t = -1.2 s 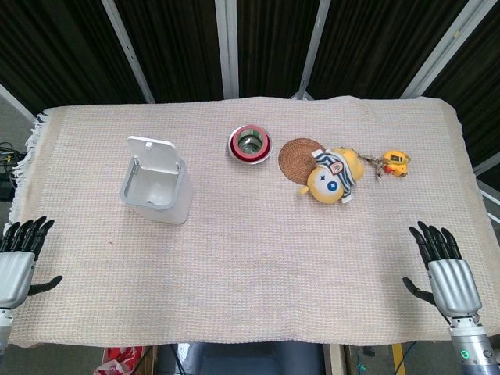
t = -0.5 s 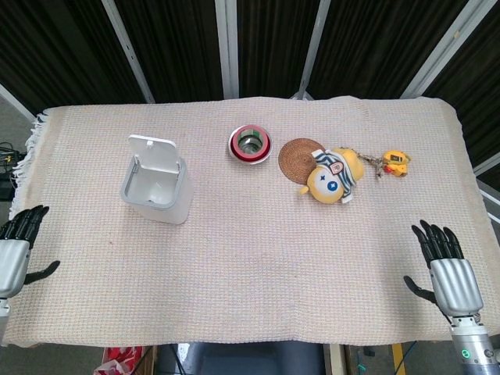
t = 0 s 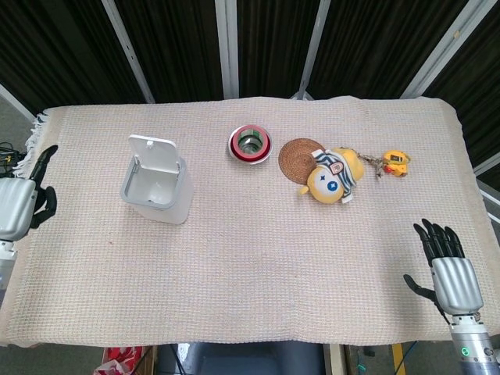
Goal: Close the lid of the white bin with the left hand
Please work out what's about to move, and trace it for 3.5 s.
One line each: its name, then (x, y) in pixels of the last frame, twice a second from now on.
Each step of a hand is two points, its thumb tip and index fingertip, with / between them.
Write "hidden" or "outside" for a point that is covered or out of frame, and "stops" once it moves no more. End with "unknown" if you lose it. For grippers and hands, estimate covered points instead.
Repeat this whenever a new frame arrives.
white bin lid: (155, 155) (155, 155) (155, 155) (155, 158) (154, 166) (154, 177) stops
left robot hand: (49, 187)/(57, 146) (96, 151)/(110, 121) (125, 147)/(138, 127) (138, 156)/(152, 142) (135, 176)/(150, 162) (132, 194)/(148, 182) (134, 198)/(150, 187) (137, 193)/(153, 179)

